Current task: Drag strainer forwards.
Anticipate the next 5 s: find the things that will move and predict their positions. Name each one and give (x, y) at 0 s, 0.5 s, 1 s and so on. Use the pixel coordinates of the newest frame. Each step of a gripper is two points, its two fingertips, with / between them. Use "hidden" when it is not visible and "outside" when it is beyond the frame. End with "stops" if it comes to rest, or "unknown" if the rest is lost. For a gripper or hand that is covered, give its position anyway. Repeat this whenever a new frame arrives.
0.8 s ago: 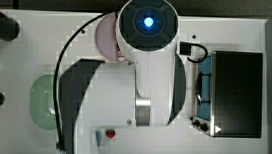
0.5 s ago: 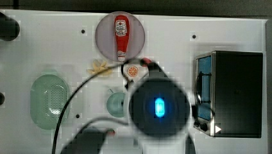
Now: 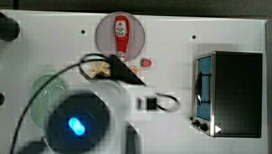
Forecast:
green oval strainer: (50, 102) (50, 102) (50, 102) (50, 102) (50, 100) (49, 96) (47, 86) (47, 75) (48, 66) (49, 60) (51, 53)
gripper: (131, 104)/(110, 82) (82, 102)/(67, 85) (61, 105)/(54, 87) (58, 103)/(57, 85) (61, 100)/(61, 83) (47, 91)/(45, 73) (48, 81)/(47, 63) (52, 71)/(52, 54) (54, 62)/(55, 44) (53, 56)/(54, 38) (50, 41)/(50, 21)

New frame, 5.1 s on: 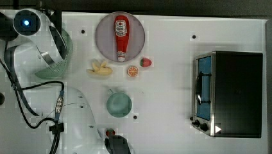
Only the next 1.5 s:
gripper: (49, 37)/(49, 17) (68, 41)/(59, 20) (106, 45)/(90, 20) (154, 61)/(139, 33)

